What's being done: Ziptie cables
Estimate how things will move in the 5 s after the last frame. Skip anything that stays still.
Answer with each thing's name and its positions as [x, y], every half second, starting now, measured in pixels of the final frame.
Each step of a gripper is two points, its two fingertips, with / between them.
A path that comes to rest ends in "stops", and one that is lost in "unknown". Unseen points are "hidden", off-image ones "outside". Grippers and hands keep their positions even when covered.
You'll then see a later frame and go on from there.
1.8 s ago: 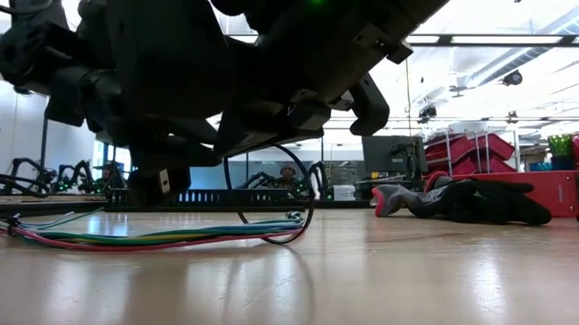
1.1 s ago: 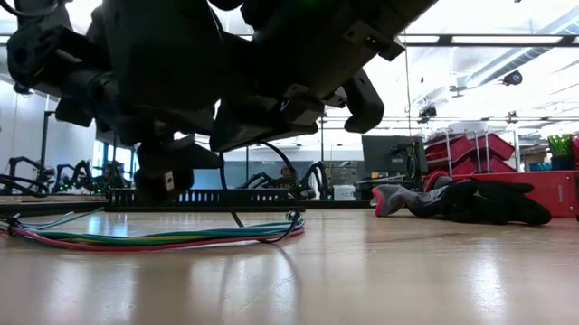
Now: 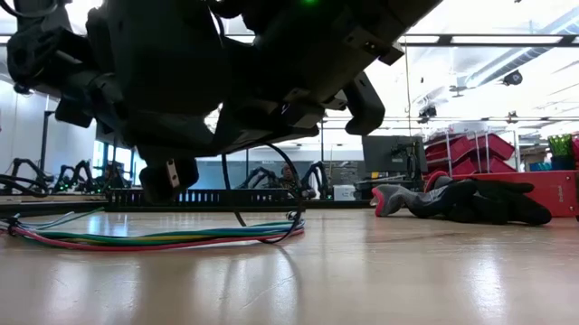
multicolored cable bundle: [149, 237] [150, 237] [152, 237] [152, 237] [152, 237] [152, 237] [152, 237] [155, 238] [160, 239] [176, 244] [177, 245]
black zip tie: [261, 190] [265, 192] [271, 192] [271, 193] [271, 193] [271, 193] [270, 194] [269, 196] [269, 201] [279, 211] [275, 208]
left gripper: [217, 153]/[220, 146] [217, 162]/[220, 155] [206, 132]/[212, 127] [202, 154]/[214, 145] [197, 175]/[217, 163] [207, 178]/[217, 170] [209, 182]/[217, 175] [215, 187]/[222, 181] [224, 193]/[231, 187] [213, 191]/[218, 186] [207, 148]/[218, 140]
right gripper: [213, 152]/[221, 153] [211, 156]/[220, 158] [210, 160]/[218, 162] [210, 165]/[218, 168] [210, 170]/[219, 173] [209, 172]/[218, 174] [209, 171]/[218, 173] [220, 172]/[230, 174] [239, 174]/[249, 176] [252, 190]/[264, 193] [252, 187]/[262, 190]

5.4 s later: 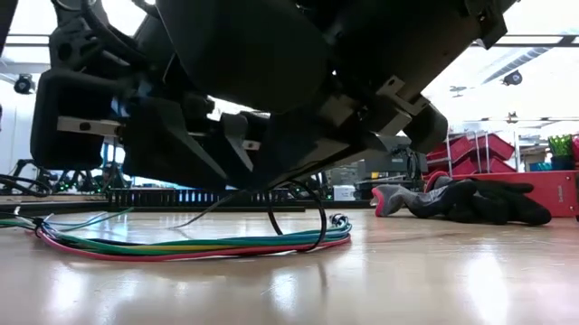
multicolored cable bundle: [177, 245] [177, 245] [177, 244] [173, 240] [166, 238] [154, 236] [144, 234] [142, 234] [140, 232] [137, 225] [138, 230]
black zip tie: [275, 208] [275, 208] [272, 206] [259, 199] [249, 191] [242, 180] [235, 168] [228, 156] [227, 149] [223, 139] [226, 135]
left gripper: [224, 189]/[252, 182] [236, 193]/[253, 186] [243, 197]/[251, 189] [232, 196]/[239, 188] [222, 190]/[228, 183] [213, 176]/[219, 170] [206, 162]/[211, 156] [205, 150]/[211, 143] [204, 141]/[210, 132] [204, 123]/[211, 113] [204, 127]/[211, 118]
right gripper: [252, 188]/[262, 190] [252, 188]/[262, 190] [252, 187]/[262, 190] [250, 184]/[260, 187] [258, 194]/[268, 198] [280, 224]/[293, 227] [291, 226]/[305, 229] [263, 175]/[276, 178] [257, 206]/[267, 208] [268, 218]/[277, 221] [255, 189]/[268, 191]

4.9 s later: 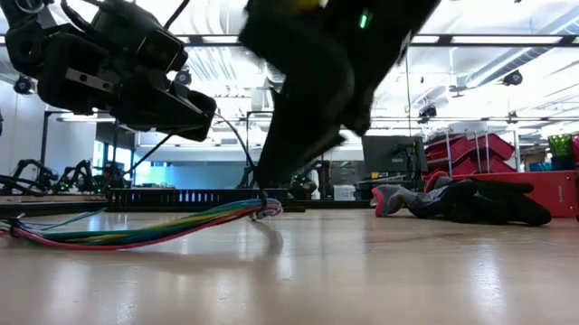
multicolored cable bundle: [140, 231] [129, 227] [128, 231] [125, 222] [119, 203] [121, 201] [127, 197] [167, 152] [219, 102] [259, 122] [277, 135]
black zip tie: [226, 135] [223, 134] [221, 138] [215, 126] [206, 102] [202, 97] [207, 96] [252, 66] [308, 30] [326, 50] [323, 70]
left gripper: [204, 127]/[211, 118] [204, 127]/[211, 118] [203, 132]/[210, 123] [204, 106]/[210, 97] [206, 59]/[211, 49] [192, 45]/[198, 35] [193, 44]/[199, 34] [205, 79]/[211, 73] [212, 128]/[217, 125] [217, 165]/[223, 161] [218, 195]/[228, 191]
right gripper: [257, 185]/[270, 188] [249, 203]/[260, 206] [242, 202]/[252, 205] [236, 210]/[246, 213] [231, 228]/[242, 231] [245, 213]/[241, 198] [250, 211]/[244, 181] [289, 147]/[292, 126] [345, 64]/[353, 57] [374, 83]/[374, 76] [386, 102]/[381, 96]

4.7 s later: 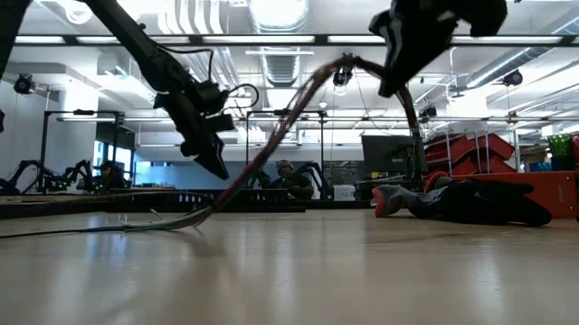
multicolored cable bundle: [277, 134] [275, 134] [267, 126] [282, 99] [327, 49] [369, 29] [387, 33] [372, 32] [352, 27] [392, 27] [421, 27]
black zip tie: [330, 65] [318, 71] [303, 65] [291, 41] [282, 5] hidden hidden hidden hidden hidden hidden
black slotted cable duct: [199, 200] [199, 198] [196, 190] [202, 135] [234, 140] [248, 188] [252, 199] [263, 206] [276, 209] [266, 207] [242, 203]
left gripper: [223, 180]/[229, 176] [215, 199]/[226, 195] [209, 194]/[218, 190] [219, 131]/[228, 127] [254, 139]/[265, 134] [267, 196]/[279, 191] [269, 195]/[281, 190] [265, 163]/[275, 158] [249, 137]/[257, 133] [260, 167]/[268, 162] [314, 162]/[320, 155]

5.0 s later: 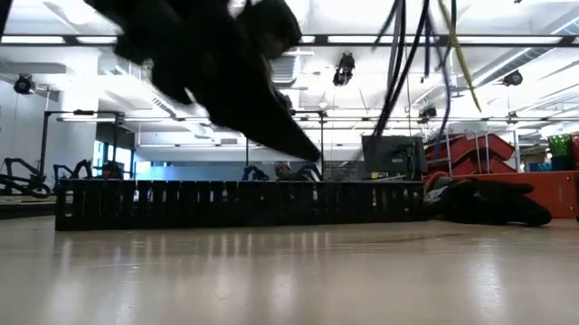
multicolored cable bundle: [421, 27] [300, 54] [262, 52] [254, 49] [248, 66] [215, 81] [201, 105] [216, 143] [232, 180] [227, 186] [216, 183]
black zip tie: hidden hidden hidden hidden hidden hidden [260, 107] [276, 140] [292, 172] [290, 174] [283, 169]
black slotted cable duct: [242, 203] [237, 204] [237, 204] [237, 204] [237, 204] [237, 204] [241, 204] [251, 203] [260, 202] [243, 202] [220, 204]
left gripper: [314, 162]/[320, 155] [222, 23]/[231, 20] [220, 66]/[236, 46] [244, 83]/[266, 29] [266, 95]/[227, 124] [161, 97]/[151, 106] [93, 117]/[102, 113] [80, 163]/[92, 160] [68, 209]/[82, 206] [82, 188]/[95, 185] [104, 150]/[114, 146]
right gripper: outside outside outside outside outside outside [330, 147]/[323, 142] [354, 169]/[345, 165] [377, 191]/[367, 187] [366, 194]/[357, 190] [347, 193]/[338, 188]

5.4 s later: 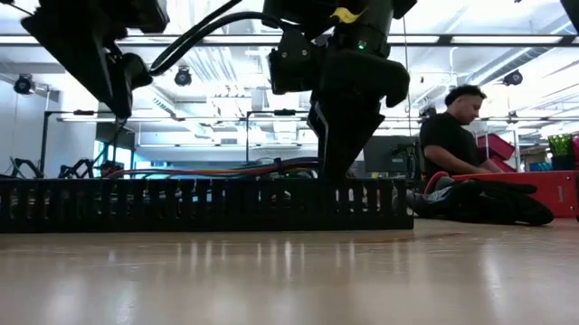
multicolored cable bundle: [208, 181] [208, 181] [208, 184] [208, 186] [208, 186] [208, 185] [212, 189] [216, 193] [216, 202] stops
black zip tie: [278, 164] [278, 165] [278, 169] [279, 172] [279, 172] [274, 168] [281, 168] [288, 168] [288, 192] [288, 199] [288, 199]
left gripper: [121, 119]/[129, 116] [186, 105]/[192, 98] [195, 117]/[200, 109] [195, 129]/[202, 121] [191, 129]/[197, 121] [192, 128]/[198, 120] [190, 138]/[196, 131] [188, 149]/[194, 141] [184, 144]/[190, 138] [168, 90]/[175, 82] [145, 94]/[150, 88]
right gripper: [332, 191]/[323, 186] [327, 185]/[319, 180] [334, 166]/[325, 161] [369, 158]/[356, 152] [367, 197]/[346, 193] [365, 194]/[356, 191] [381, 194]/[373, 190] [398, 194]/[389, 189] [379, 167]/[372, 161] [312, 161]/[303, 153] [269, 197]/[260, 191]

